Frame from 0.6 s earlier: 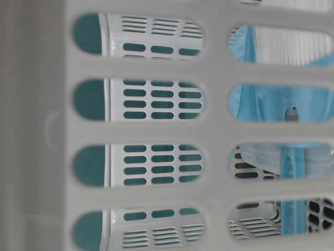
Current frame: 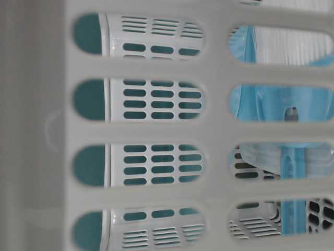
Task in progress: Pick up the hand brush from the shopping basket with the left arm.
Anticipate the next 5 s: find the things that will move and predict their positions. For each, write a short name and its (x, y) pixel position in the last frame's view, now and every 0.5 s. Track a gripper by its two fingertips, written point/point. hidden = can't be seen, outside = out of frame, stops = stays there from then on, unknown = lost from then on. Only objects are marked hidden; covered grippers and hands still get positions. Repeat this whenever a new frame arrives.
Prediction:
blue hand brush with white bristles: (292, 111) (292, 111) (292, 111) (292, 111) (292, 111) (295, 111) (280, 109) (222, 99) hidden hidden hidden
black robot gripper: outside outside (136, 186)/(128, 196) (277, 207)/(241, 189) (323, 209)/(300, 192) (330, 210)/(313, 195) (319, 209)/(301, 197) (282, 206)/(250, 193) outside outside outside

